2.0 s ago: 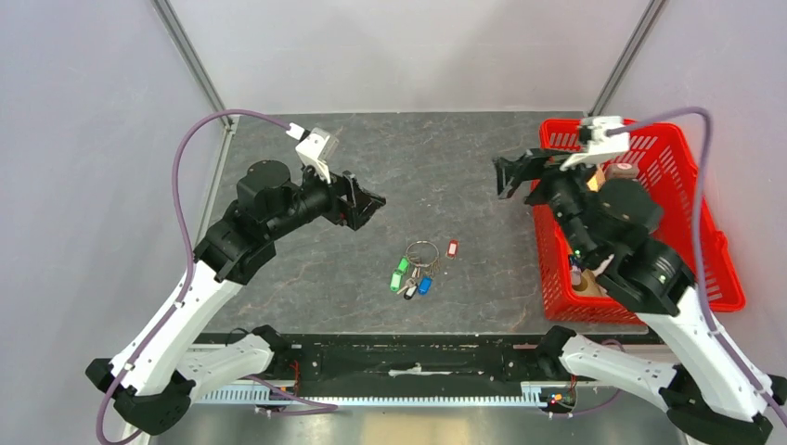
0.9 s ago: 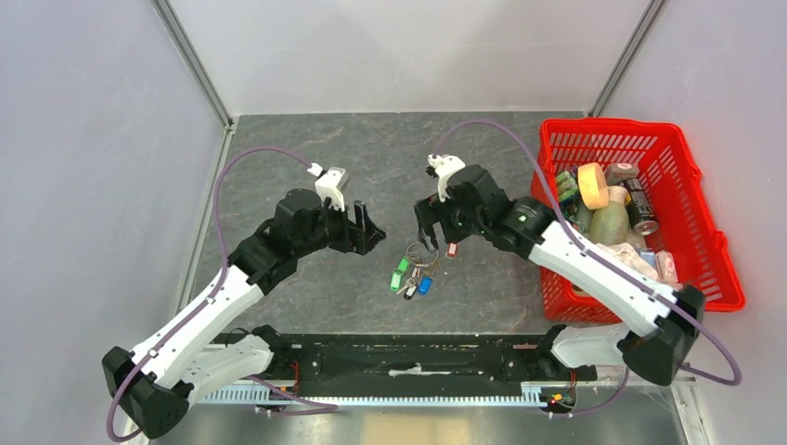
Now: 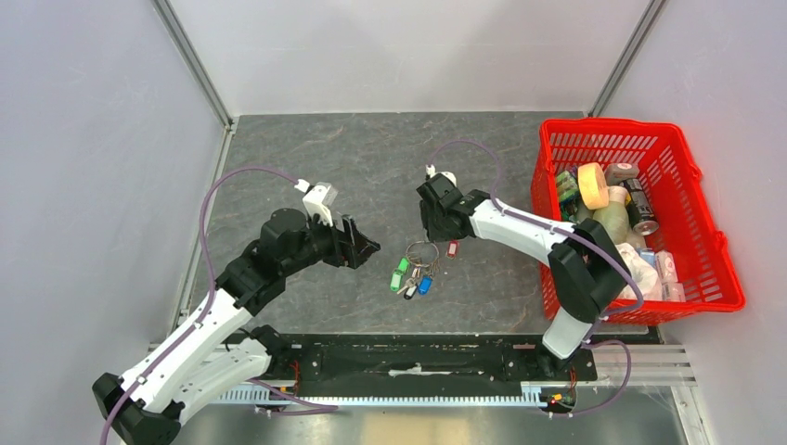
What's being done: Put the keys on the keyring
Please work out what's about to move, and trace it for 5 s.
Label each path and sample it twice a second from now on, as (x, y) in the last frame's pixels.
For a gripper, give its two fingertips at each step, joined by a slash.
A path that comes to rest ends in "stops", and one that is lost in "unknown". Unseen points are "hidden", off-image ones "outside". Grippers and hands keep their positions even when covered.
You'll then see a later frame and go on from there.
keyring with tagged keys: (414, 270) (414, 270) (414, 270) (414, 265) (415, 255) (418, 245) (418, 240) (417, 236) (413, 248) (415, 260) (416, 272)
robot's right gripper: (429, 239)/(445, 237) (428, 247)/(440, 245) (430, 249)/(439, 248) (435, 248)/(435, 248) (439, 232)/(439, 232) (437, 231)/(437, 231) (434, 227)/(434, 227) (436, 219)/(436, 219) (426, 244)/(426, 244) (433, 262)/(433, 262) (441, 270)/(460, 274)

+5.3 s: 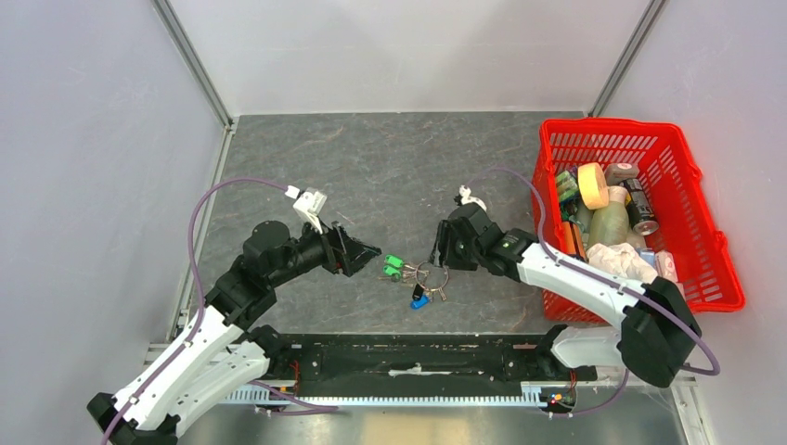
robot's right gripper: (430, 261)/(448, 262) (413, 277)/(423, 275) (401, 280)/(414, 277) (398, 282)/(410, 281) (403, 278)/(415, 278) (405, 276)/(418, 276) (407, 271)/(417, 264) (406, 286)/(412, 275) stops

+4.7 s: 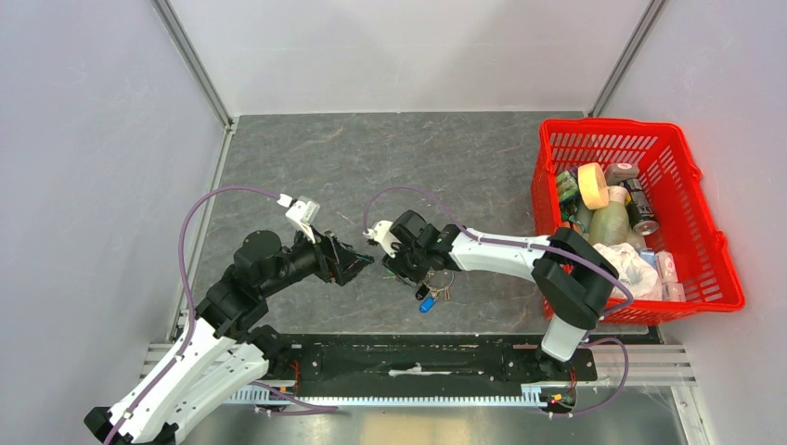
robot's right gripper: (403, 281)/(409, 271) (402, 281)/(407, 272) (403, 283)/(408, 275) (407, 285)/(412, 276) (409, 289)/(414, 280) (409, 289)/(414, 281) (410, 286)/(413, 281) (410, 286)/(412, 282) (411, 285)/(411, 285) (411, 276)/(411, 276) (413, 257)/(413, 257)

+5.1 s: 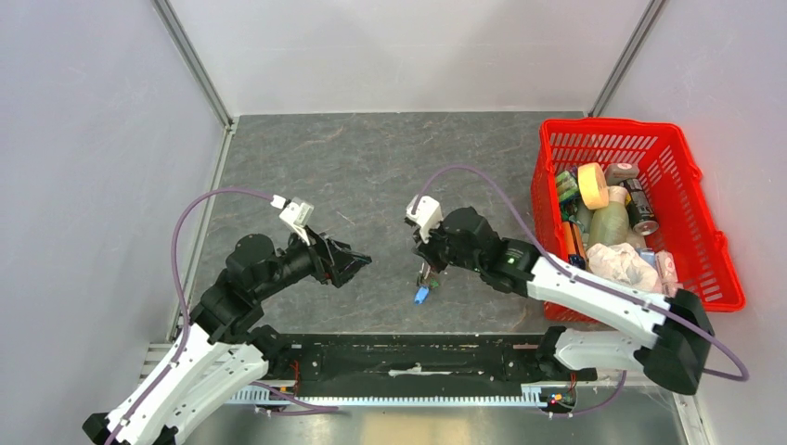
keyring with tagged keys: (428, 278) (415, 261) (396, 248) (385, 255) (379, 257) (379, 256) (379, 254) (384, 255) (386, 259) (384, 264) (379, 267)
robot's left gripper: (352, 247)/(369, 257) (353, 235)/(367, 248) (363, 225)/(370, 243) (372, 221)/(372, 240) (377, 222)/(375, 240) (381, 225)/(378, 239) (382, 228)/(381, 234) (381, 231)/(381, 231) (382, 235)/(382, 235) (382, 243)/(382, 243) (382, 247)/(382, 247)
robot's right gripper: (413, 249)/(413, 249) (405, 226)/(405, 226) (390, 210)/(390, 210) (378, 213)/(378, 213) (370, 215)/(370, 215) (367, 213)/(367, 213) (365, 217)/(365, 217) (365, 220)/(365, 220) (368, 226)/(369, 224) (383, 228)/(389, 213) (376, 226)/(382, 217)

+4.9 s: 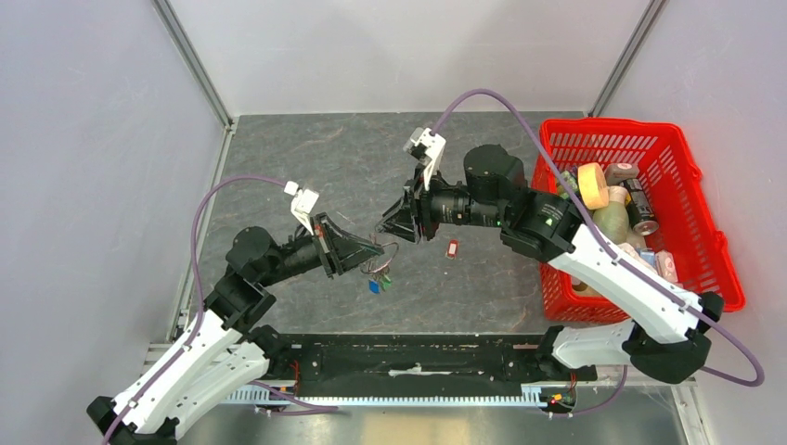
robot's right gripper: (377, 226)/(383, 217) (371, 233)/(377, 225) (371, 236)/(374, 231) (371, 236)/(373, 233) (370, 235)/(370, 235) stops

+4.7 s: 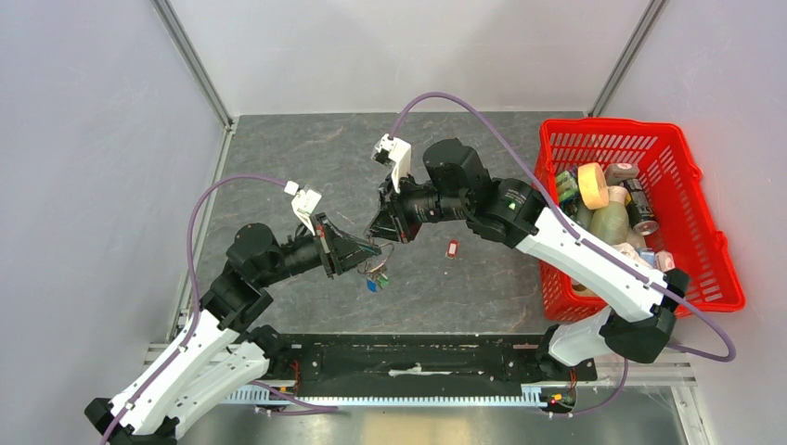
keyring with tagged keys: (375, 266) (374, 266) (374, 266) (374, 266) (374, 266) (374, 266) (374, 266) (375, 265) (383, 259) (383, 249) (383, 245)
robot's left gripper: (379, 248)/(379, 248) (379, 247)/(379, 247) (379, 247)/(379, 247) (379, 247)/(379, 247) (379, 247)/(379, 247) (379, 247)/(379, 247) (379, 248)/(379, 248) (379, 248)/(379, 248) (363, 236)/(373, 247) (359, 220)/(371, 229) (366, 208)/(378, 221)
robot's right gripper: (365, 233)/(366, 232) (366, 235)/(366, 235) (366, 235)/(367, 232) (368, 233)/(369, 231) (368, 233)/(369, 231) (368, 233)/(369, 231) (366, 235)/(367, 233) (367, 234)/(367, 234) (376, 227)/(376, 227) (381, 211)/(381, 211) (381, 204)/(381, 204)

